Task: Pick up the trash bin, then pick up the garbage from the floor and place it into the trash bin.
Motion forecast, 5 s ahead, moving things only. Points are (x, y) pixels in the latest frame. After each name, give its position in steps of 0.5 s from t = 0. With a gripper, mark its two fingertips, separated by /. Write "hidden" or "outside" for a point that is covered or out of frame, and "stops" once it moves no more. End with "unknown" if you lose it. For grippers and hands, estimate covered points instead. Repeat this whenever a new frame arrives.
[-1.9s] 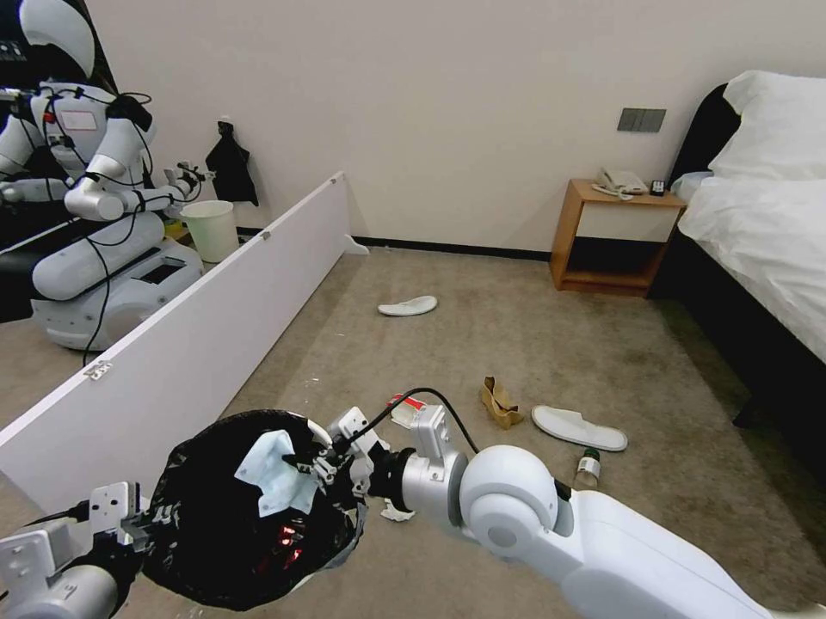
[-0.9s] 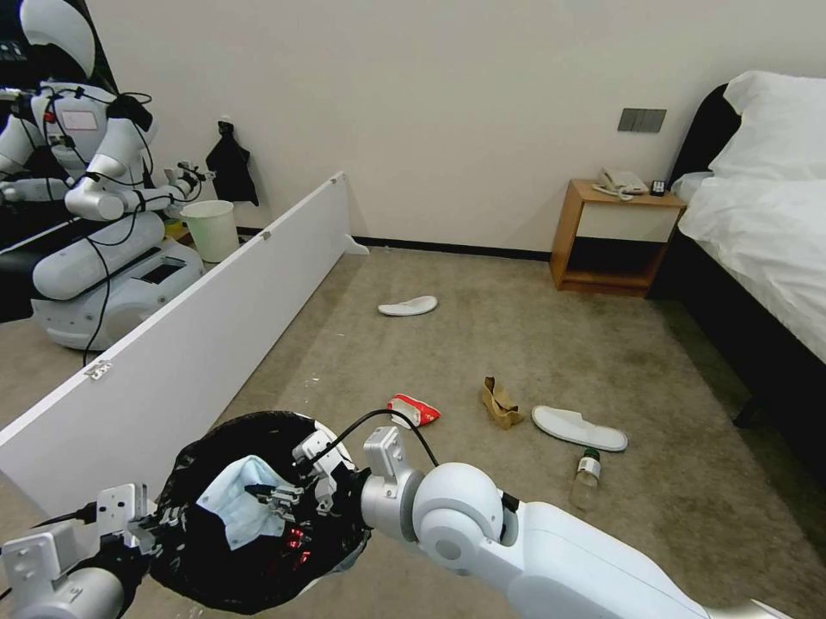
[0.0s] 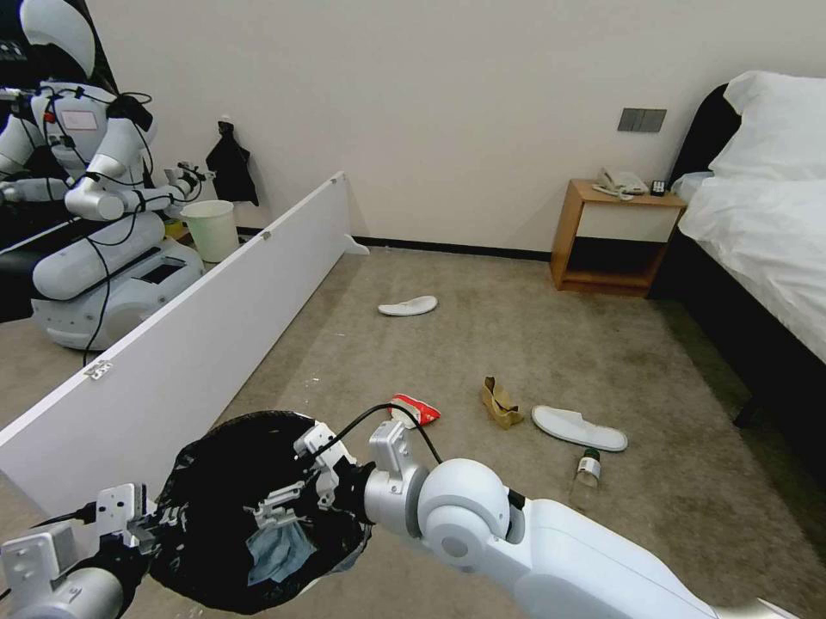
trash bin with black liner: (259, 512) (253, 507) (247, 510) (236, 515) (231, 516) (232, 514) (234, 513) (236, 512) stops
light blue face mask: (280, 551) (274, 544) (264, 547) (252, 553) (248, 555) (250, 553) (252, 551) (254, 550) stops
crumpled white tissue: hidden (404, 500) (404, 500) (404, 500) (404, 503) (404, 510) (404, 518) (404, 524) (404, 532) (404, 543) (404, 554)
plastic bottle with green cap: (586, 480) (586, 480) (586, 480) (586, 480) (587, 481) (589, 488) (592, 496) (595, 502) (599, 509) (602, 518) (607, 529)
robot's left gripper: (185, 499)/(188, 499) (177, 497)/(179, 496) (171, 503)/(173, 503) (155, 512)/(158, 511) (149, 511)/(151, 510) (156, 510)/(158, 509) (157, 509)/(159, 508) (159, 507)/(161, 507) stops
robot's right gripper: (288, 455)/(235, 504) (406, 328)/(359, 343) (593, 385)/(538, 390) (705, 447)/(633, 445) (679, 462)/(611, 467) (680, 461)/(612, 466) (681, 458)/(613, 464) stops

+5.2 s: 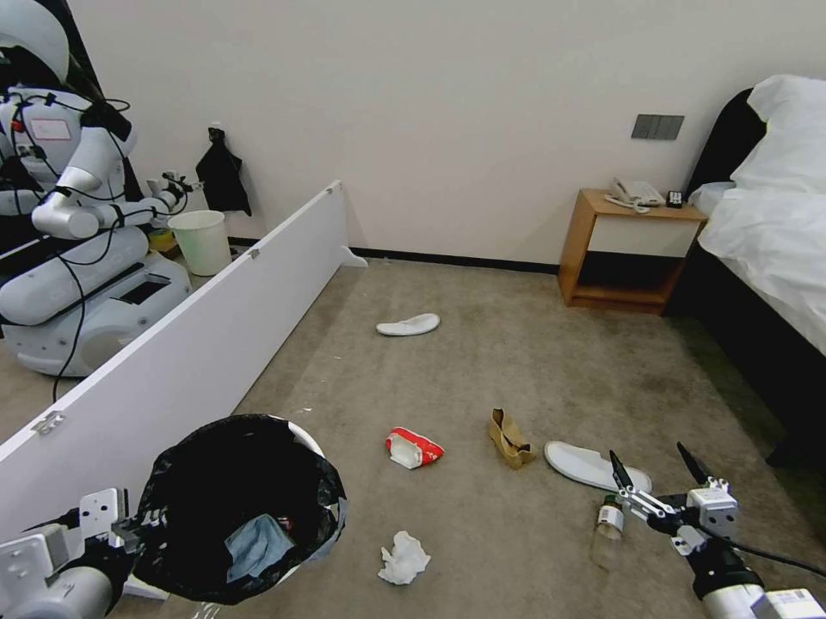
crumpled white tissue: (404, 558) (404, 568) (404, 573) (404, 573) (404, 573) (404, 573) (404, 573) (403, 573) (404, 572) (410, 561) (385, 516)
robot's right gripper: (681, 451)/(613, 458) (680, 449)/(612, 456) (580, 486)/(526, 491) (469, 523)/(424, 538) (438, 550)/(394, 570) (439, 565)/(395, 585) (435, 560)/(392, 579) (413, 569)/(391, 580) (412, 575)/(412, 576) (420, 571)/(420, 571) (409, 524)/(408, 524)

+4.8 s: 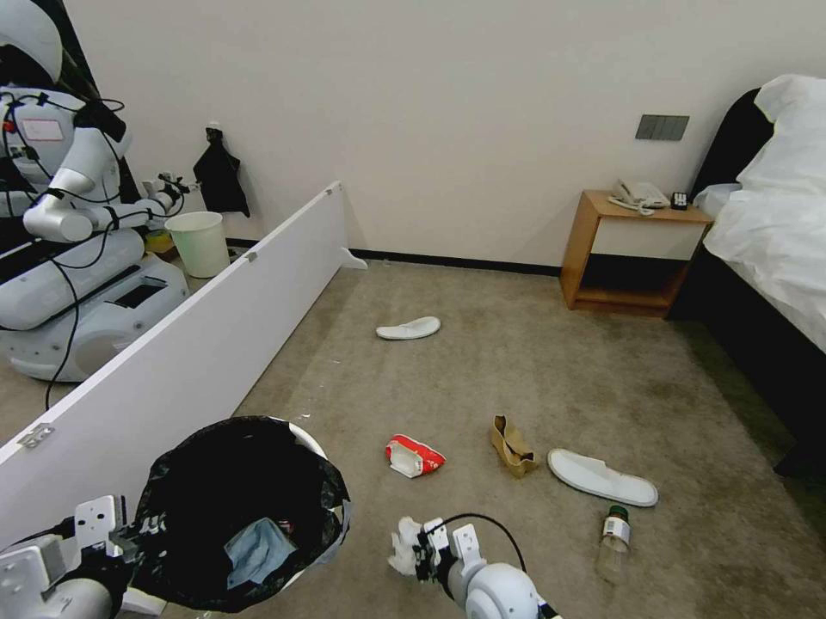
trash bin with black liner: (241, 513) (244, 516) (246, 518) (248, 520) (248, 519) (248, 517) (250, 518) (251, 518) (254, 513) stops
crumpled white tissue: (410, 547) (347, 469) (283, 392) (238, 350) (259, 437) (248, 479) (258, 524) (277, 549) (284, 546) (287, 541) (290, 542)
robot's left gripper: (161, 509)/(163, 508) (167, 511)/(169, 510) (171, 514)/(173, 513) (170, 515)/(172, 514) (170, 512)/(172, 511) (171, 511)/(173, 510) (175, 512)/(177, 511) (176, 511)/(178, 510) (178, 507)/(180, 506) (179, 501)/(181, 500) (186, 505)/(188, 504)
robot's right gripper: (415, 550)/(415, 550) (395, 457)/(395, 457) (328, 325)/(328, 325) (260, 356)/(260, 356) (287, 447)/(286, 447) (265, 483)/(265, 483) (264, 491)/(254, 500) (275, 482)/(238, 518) (319, 382)/(270, 417) (561, 340)/(508, 353) (689, 430)/(620, 426)

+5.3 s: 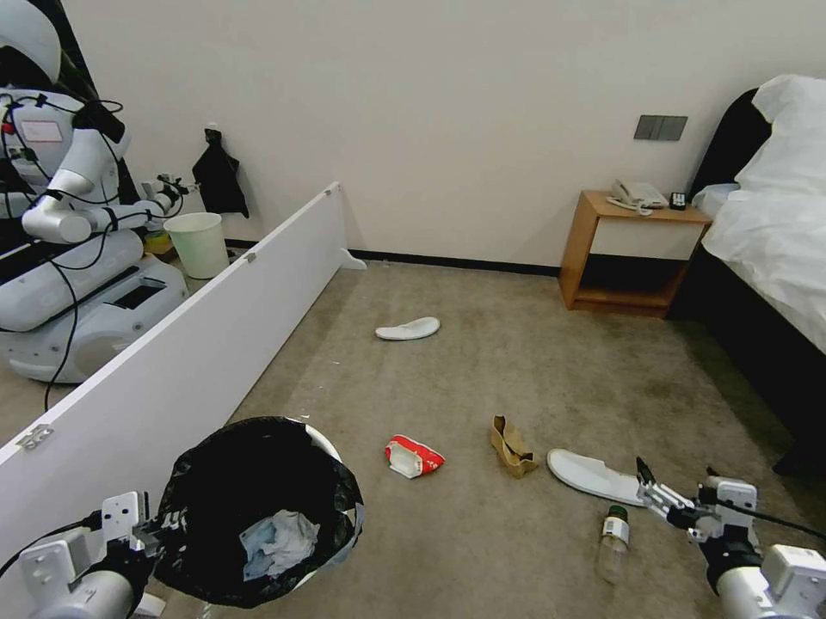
light blue face mask: (272, 548) (272, 551) (271, 555) (271, 557) (270, 559) (270, 560) (270, 560) (270, 560) (272, 559) (274, 560) (276, 565)
crumpled white tissue: (289, 542) (289, 545) (288, 548) (287, 550) (287, 552) (288, 553) (288, 553) (288, 553) (290, 551) (292, 552) (296, 559)
plastic bottle with green cap: (613, 544) (613, 544) (613, 544) (613, 544) (613, 544) (613, 544) (613, 544) (615, 536) (625, 500) (611, 447) (488, 346)
robot's left gripper: (184, 504)/(186, 503) (183, 507)/(185, 506) (183, 511)/(185, 510) (180, 514)/(183, 514) (181, 517)/(183, 516) (181, 517)/(183, 517) (181, 517)/(183, 516) (180, 519)/(182, 518) (181, 517)/(183, 516) (187, 517)/(189, 516) (190, 522)/(192, 521)
robot's right gripper: (711, 473)/(639, 462) (719, 529)/(651, 511) (684, 550)/(624, 533) (658, 568)/(603, 550) (638, 554)/(587, 536) (635, 553)/(586, 534) (639, 562)/(590, 542) (625, 565)/(597, 553) (630, 563)/(612, 556) (624, 461)/(605, 458) (477, 346)/(460, 354)

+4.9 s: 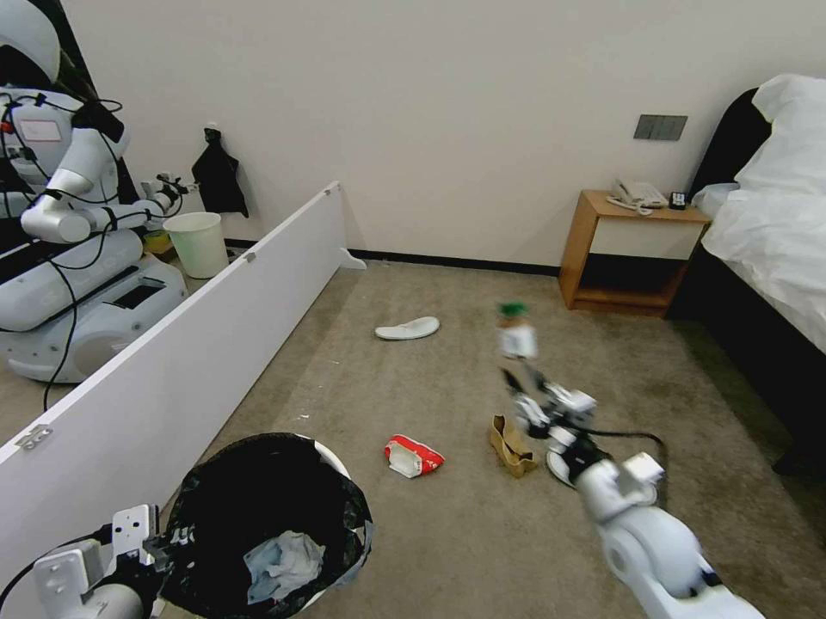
trash bin with black liner: (267, 527) (268, 519) (274, 509) (275, 507) (273, 508) (271, 510) (268, 512) (266, 516) stops
light blue face mask: (276, 567) (277, 558) (282, 545) (284, 544) (282, 548) (280, 552) (277, 556) (274, 558) stops
crumpled white tissue: (296, 561) (297, 550) (301, 539) (303, 538) (302, 540) (300, 542) (298, 544) (295, 546) stops
plastic bottle with green cap: (520, 352) (360, 321) (281, 357) (249, 396) (256, 436) (271, 477) (287, 517) (282, 518) stops
robot's left gripper: (191, 521)/(193, 520) (193, 508)/(195, 508) (203, 495)/(205, 494) (204, 492)/(206, 492) (208, 497)/(210, 496) (207, 496)/(209, 496) (199, 499)/(201, 499) (196, 498)/(198, 497) (185, 508)/(187, 508) stops
robot's right gripper: (521, 369)/(504, 375) (352, 334)/(335, 348) (289, 379)/(273, 398) (261, 418)/(244, 439) (278, 430)/(248, 469) (285, 427)/(241, 486) (383, 301)/(334, 329) (656, 375)/(594, 384) (725, 476)/(644, 474) (724, 486)/(644, 481) (714, 489)/(637, 484)

